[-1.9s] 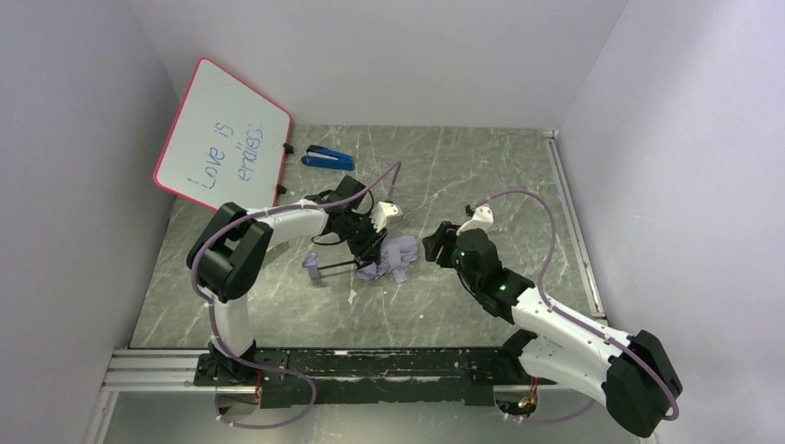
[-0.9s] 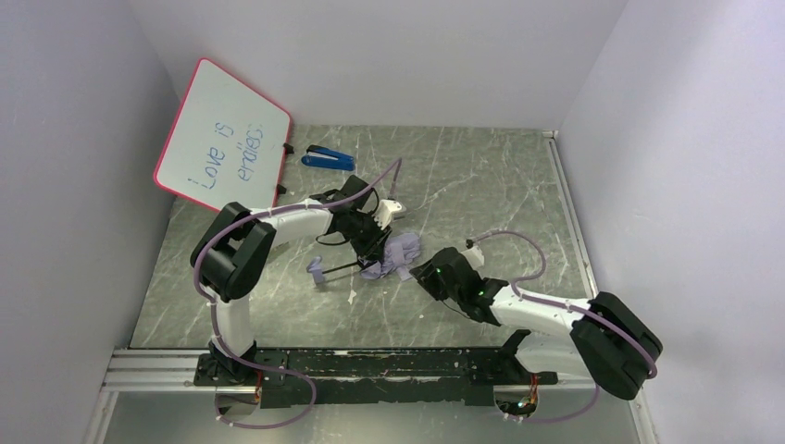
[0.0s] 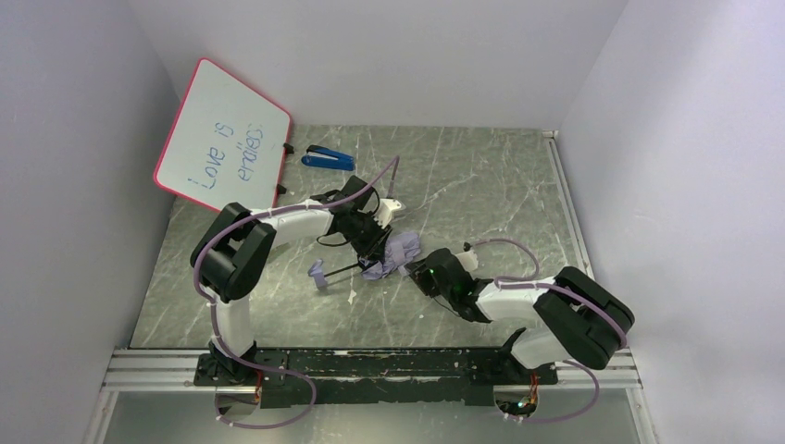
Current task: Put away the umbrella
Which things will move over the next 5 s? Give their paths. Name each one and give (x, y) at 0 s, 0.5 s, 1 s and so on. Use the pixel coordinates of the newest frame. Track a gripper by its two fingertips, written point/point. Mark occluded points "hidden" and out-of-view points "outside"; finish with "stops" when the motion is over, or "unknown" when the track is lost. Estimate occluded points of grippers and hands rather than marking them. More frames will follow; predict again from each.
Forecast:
robot's right gripper: (407, 266)/(412, 273) (400, 265)/(405, 273) (401, 264)/(408, 272) (406, 260)/(416, 265) (410, 257)/(421, 260) (405, 259)/(417, 259) (400, 262)/(410, 263) stops

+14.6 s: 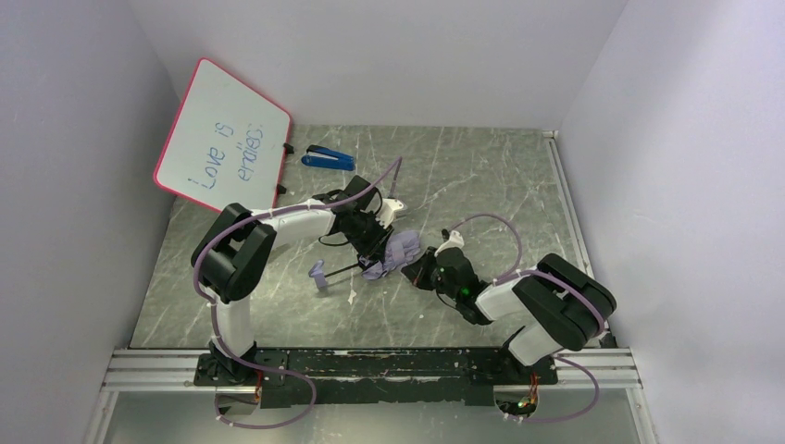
robot's left gripper: (379, 256)/(382, 261) (380, 257)/(384, 262) (381, 260)/(385, 264) (379, 256)/(382, 261) (378, 251)/(382, 256) (378, 250)/(382, 256) (378, 250)/(382, 255) (378, 250)/(382, 255) (376, 250)/(380, 255) (368, 216)/(384, 233) (308, 222)/(315, 222)
robot's right gripper: (404, 269)/(404, 269) (407, 273)/(407, 273) (407, 273)/(407, 273) (395, 255)/(395, 255) (397, 244)/(397, 244) (394, 238)/(394, 238) (391, 224)/(393, 226) (389, 228)/(391, 230) (391, 223)/(395, 226) (413, 210)/(419, 213) (426, 199)/(436, 201)

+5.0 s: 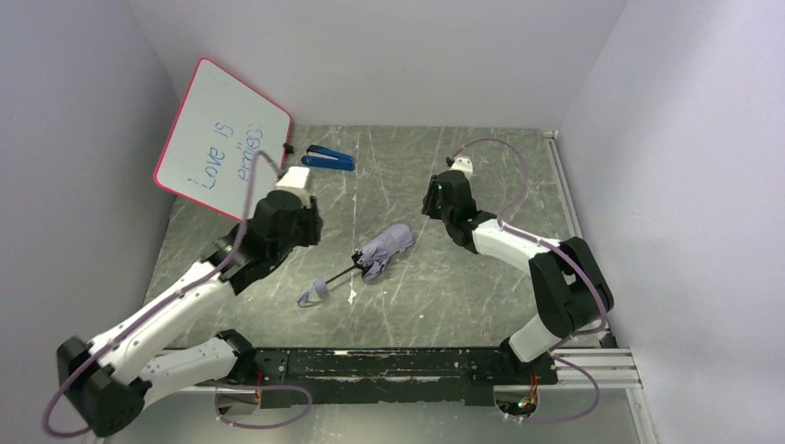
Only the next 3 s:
lavender folding umbrella: (370, 259) (370, 259) (370, 259) (371, 257) (387, 249) (394, 245) (394, 245)
robot's left gripper: (311, 220)/(322, 221) (295, 294)/(295, 294) (313, 294)/(313, 294) (335, 265)/(335, 265) (340, 241)/(359, 244) (299, 197)/(325, 198) (251, 208)/(290, 205)
robot's right gripper: (425, 199)/(435, 201) (422, 202)/(432, 201) (411, 221)/(419, 219) (393, 241)/(400, 238) (429, 220)/(446, 219) (450, 207)/(487, 210) (462, 197)/(500, 201)

